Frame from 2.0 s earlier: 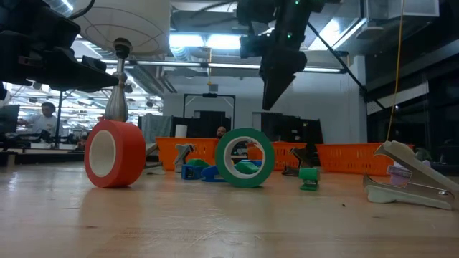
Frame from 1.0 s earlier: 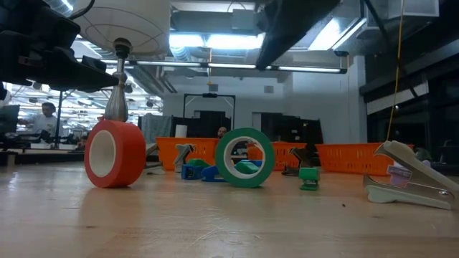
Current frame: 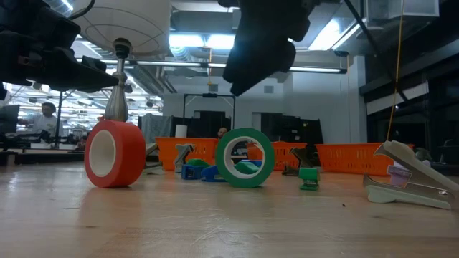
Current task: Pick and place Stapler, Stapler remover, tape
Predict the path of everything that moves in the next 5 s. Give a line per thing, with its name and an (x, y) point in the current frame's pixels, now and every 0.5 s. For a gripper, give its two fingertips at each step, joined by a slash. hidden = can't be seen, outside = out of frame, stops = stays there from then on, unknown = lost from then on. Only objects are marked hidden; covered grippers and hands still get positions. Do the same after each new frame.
green tape roll: (245, 158) (245, 158) (245, 158) (244, 157) (246, 153) (259, 135) (272, 117) (283, 104) (283, 119) (284, 149) hidden
robot's right gripper: (229, 80)/(235, 93) (228, 109)/(239, 119) (236, 125)/(244, 131) (239, 142)/(246, 144) (240, 140)/(243, 141) (240, 108)/(246, 112) (266, 83)/(270, 86) (281, 98)/(281, 99) (282, 111)/(280, 112) (283, 129)/(281, 129) (281, 129)/(280, 129)

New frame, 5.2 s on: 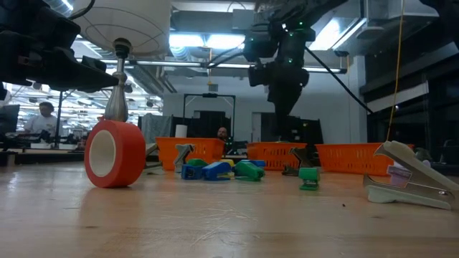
robot's right gripper: (279, 128)/(279, 128) (262, 119)/(262, 120) (237, 110)/(237, 111) (229, 104)/(229, 105) (230, 106)/(230, 107) (225, 102)/(225, 102) (188, 87)/(188, 88) (167, 75)/(168, 76) (167, 65)/(168, 66) (142, 78)/(145, 83) (124, 91)/(149, 124)

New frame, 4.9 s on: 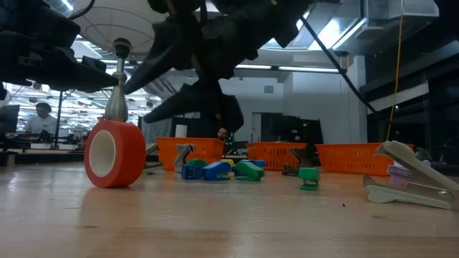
red tape roll: (115, 154) (115, 154) (115, 154) (136, 156) (167, 131) (213, 89) (248, 67) (274, 80) (277, 103) (276, 126) (274, 126)
robot's right gripper: (126, 92)/(146, 119) (121, 91)/(160, 123) (105, 126)/(148, 146) (128, 141)/(150, 149) (163, 118)/(177, 125) (212, 81)/(221, 87) (250, 58)/(255, 63) (279, 76)/(282, 79) (279, 102)/(281, 105) (278, 123)/(278, 125) (283, 126)/(282, 129)

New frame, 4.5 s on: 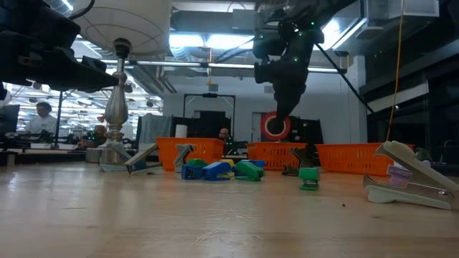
red tape roll: (276, 126) (274, 126) (271, 127) (270, 128) (276, 131) (279, 133) (283, 143) (279, 153) stops
robot's right gripper: (278, 123)/(278, 125) (283, 126)/(282, 129) (277, 130)/(276, 131) (273, 123)/(272, 126) (280, 129)/(279, 132) (283, 132)/(282, 134) (285, 141)/(284, 143) (287, 140)/(285, 143) (287, 124)/(286, 128) (294, 117)/(294, 117) (264, 104)/(264, 104)

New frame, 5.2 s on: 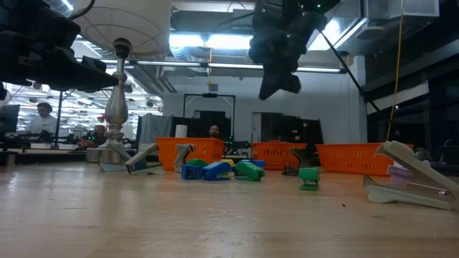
robot's right gripper: (261, 99)/(261, 99) (255, 99)/(255, 99) (255, 106)/(256, 107) (277, 117)/(279, 118) (275, 109)/(277, 110) (280, 109)/(280, 109) (287, 106)/(288, 106) (288, 108)/(289, 108) (293, 112)/(293, 112) (295, 126)/(299, 129) (291, 124)/(295, 126)

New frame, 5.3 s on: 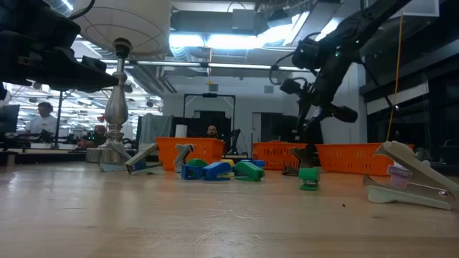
red tape roll: (277, 153) (277, 153) (277, 153) (278, 153) (266, 153) (264, 153) (268, 153) (273, 152) (280, 137) (290, 132) (297, 147)
small orange basket: (280, 156) (280, 156) (281, 156) (282, 156) (271, 154) (268, 154) (273, 155) (279, 154) (286, 138) (299, 129) (311, 140)
large orange basket: (364, 159) (364, 159) (364, 159) (364, 159) (364, 159) (364, 159) (364, 159) (364, 159) (364, 159) (370, 159) (384, 160)
robot's right gripper: (297, 132)/(303, 135) (284, 143)/(301, 149) (292, 149)/(304, 153) (298, 151)/(299, 151) (285, 146)/(285, 147) (275, 141)/(275, 141) (288, 150)/(294, 152) (292, 163)/(292, 163) (298, 133)/(298, 133) (306, 126)/(310, 125) (306, 128)/(308, 128)

